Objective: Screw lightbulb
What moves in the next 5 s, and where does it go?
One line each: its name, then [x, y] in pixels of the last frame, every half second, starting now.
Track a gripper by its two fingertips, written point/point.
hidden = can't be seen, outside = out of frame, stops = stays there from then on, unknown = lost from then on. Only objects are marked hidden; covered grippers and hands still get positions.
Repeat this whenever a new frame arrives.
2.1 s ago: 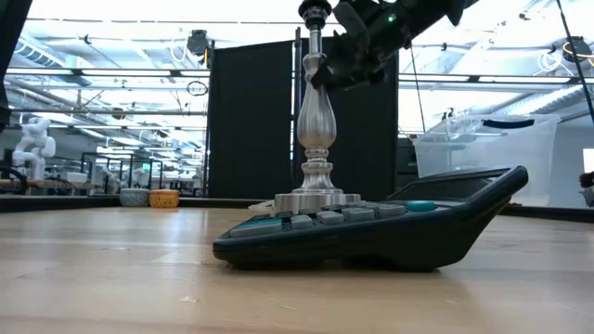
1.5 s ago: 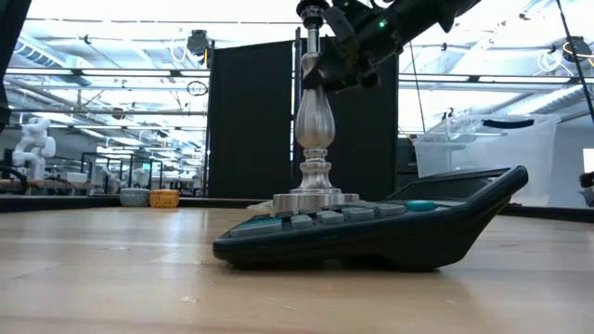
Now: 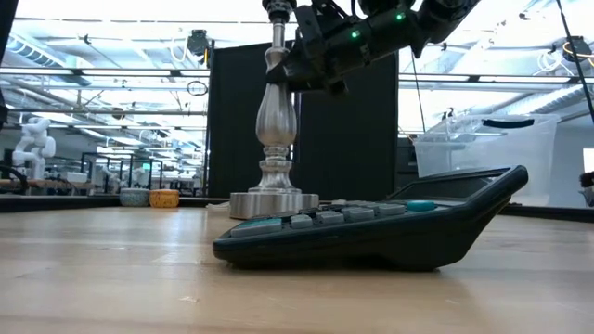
robot's right gripper: [266, 68]/[272, 77] [262, 62]/[267, 70] [261, 59]/[266, 68] [260, 55]/[264, 64] [261, 59]/[266, 67] [263, 63]/[268, 71] stops

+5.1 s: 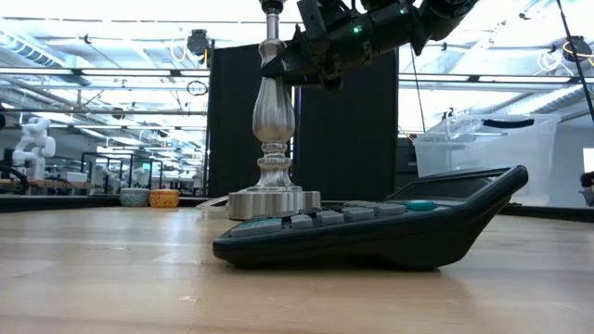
robot's right gripper: [264, 65]/[270, 73] [264, 65]/[270, 73] [264, 66]/[270, 73] [264, 67]/[271, 75] [263, 66]/[272, 76] [280, 52]/[288, 61] [324, 3]/[327, 15] outside outside outside outside

